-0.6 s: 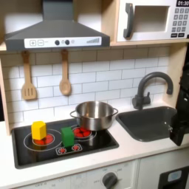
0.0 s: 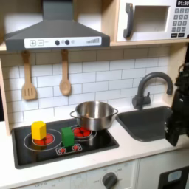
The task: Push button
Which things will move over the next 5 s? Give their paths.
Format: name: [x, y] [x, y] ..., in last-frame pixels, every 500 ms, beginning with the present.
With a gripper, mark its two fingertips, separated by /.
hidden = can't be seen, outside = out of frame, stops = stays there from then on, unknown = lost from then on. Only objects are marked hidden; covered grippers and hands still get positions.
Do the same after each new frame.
gripper: [172, 142]/[188, 137] [156, 141]/[169, 136] [140, 135]/[142, 134] [120, 122]/[120, 122] [104, 99]/[104, 99] [96, 83]/[96, 83] [91, 74]/[91, 74] [86, 65]/[86, 65] [79, 54]/[79, 54] [71, 49]/[71, 49] [67, 45]/[67, 45]

